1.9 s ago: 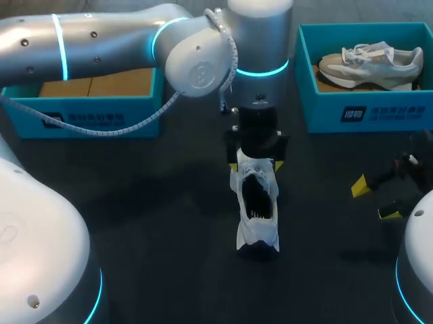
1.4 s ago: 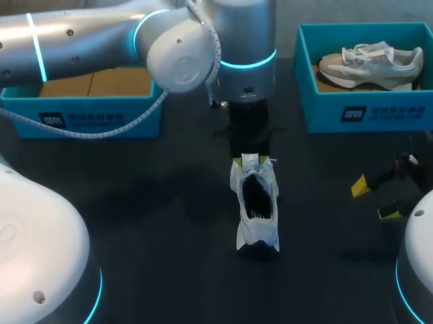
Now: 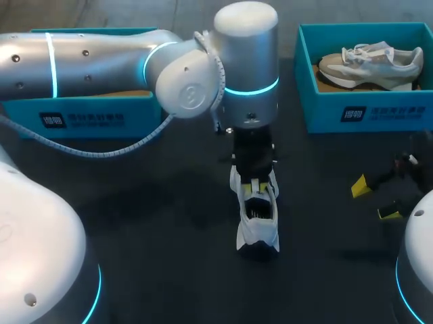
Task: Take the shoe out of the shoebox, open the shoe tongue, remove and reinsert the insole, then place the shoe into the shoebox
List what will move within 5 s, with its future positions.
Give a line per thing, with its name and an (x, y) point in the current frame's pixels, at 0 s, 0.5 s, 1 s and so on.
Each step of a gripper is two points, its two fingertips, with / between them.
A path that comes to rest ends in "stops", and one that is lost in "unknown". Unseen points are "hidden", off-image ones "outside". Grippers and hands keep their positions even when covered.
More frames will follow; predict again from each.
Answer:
robot's left gripper: (258, 190)/(251, 190) (259, 192)/(251, 193) (266, 182)/(257, 183) (267, 166)/(245, 173) (271, 161)/(233, 174) (276, 177)/(244, 200) (263, 166)/(247, 197) (257, 184)/(257, 218) (256, 197)/(260, 230) (260, 213)/(264, 245) (260, 223)/(263, 248)

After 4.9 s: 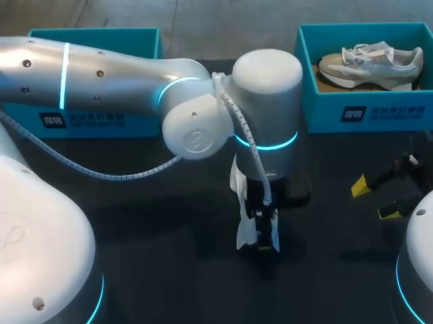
white sneaker with black N logo: (256, 202) (256, 202) (255, 200) (254, 195) (253, 190) (247, 175) (235, 144) (220, 110) (196, 78) (186, 63) (154, 49)
robot's left gripper: (260, 221)/(264, 247) (261, 231)/(265, 253) (262, 234)/(265, 250) (260, 235)/(263, 251) (261, 240)/(262, 246) (256, 227)/(257, 232) (242, 190)/(242, 195) (221, 154)/(221, 159) (196, 111)/(197, 115) (193, 106)/(193, 110) (150, 67)/(150, 71)

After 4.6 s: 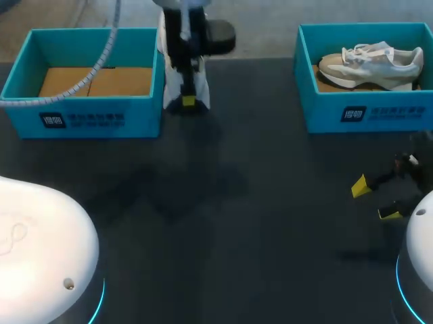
white sneaker with black N logo: (184, 61) (147, 46) (110, 31) (73, 16) (73, 14) (72, 11) (73, 12) (71, 14) (65, 21) (66, 33) (63, 38)
robot's left gripper: (187, 98)/(187, 102) (140, 62)/(139, 66) (89, 44)/(89, 48) (63, 39)/(63, 42) (51, 37)/(49, 40) (44, 30)/(41, 33) (38, 34)/(34, 37) (22, 30)/(17, 32) (6, 33)/outside (4, 32)/outside (2, 37)/outside

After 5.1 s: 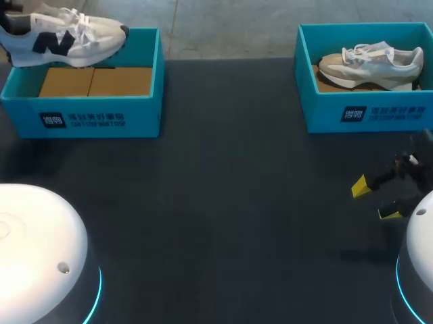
white sneaker with black N logo: (62, 39) (67, 45) (72, 58) (80, 67) (85, 70) (86, 76) (86, 82) (88, 85) (91, 87) (93, 91) (93, 94)
robot's left gripper: (2, 39)/outside (9, 45)/(3, 45) (16, 56)/(10, 56) (24, 64)/(19, 63) (32, 68)/(26, 67) (32, 74)/(26, 74) (32, 85)/(26, 84) (34, 85)/(29, 84) (39, 88)/(33, 88) (42, 92)/(36, 91) (42, 97)/(37, 96)

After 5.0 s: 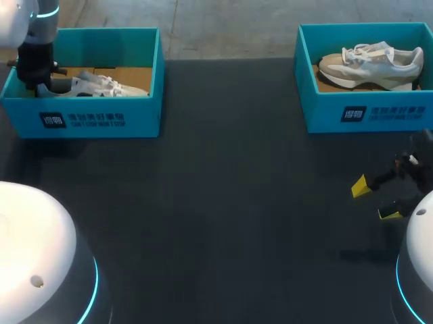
robot's left gripper: (42, 97)/(37, 96) (43, 100)/(37, 99) (48, 100)/(31, 98) (55, 92)/(25, 89) (56, 76)/(24, 75) (51, 62)/(17, 63) (42, 49)/(5, 52) (33, 47)/outside stops
robot's right gripper: (354, 195)/(378, 214) (354, 195)/(377, 214) (354, 195)/(378, 214) (354, 195)/(378, 214) (354, 195)/(378, 214) (354, 195)/(378, 214) (354, 195)/(378, 214) (354, 195)/(378, 214) (353, 191)/(377, 208) (350, 163)/(383, 169) (359, 128)/(394, 128)

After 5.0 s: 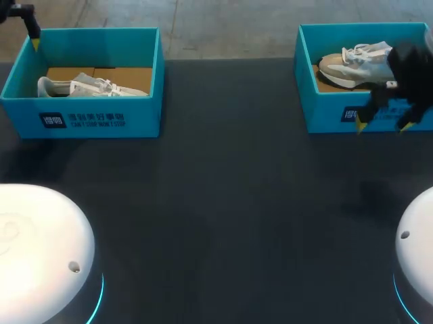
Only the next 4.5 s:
robot's right gripper: (359, 128)/(394, 128) (365, 112)/(400, 111) (370, 106)/(406, 102) (379, 85)/(415, 76) (385, 68)/(419, 60) (397, 58)/(431, 51) (403, 52)/outside (406, 48)/outside (406, 53)/outside (407, 52)/outside

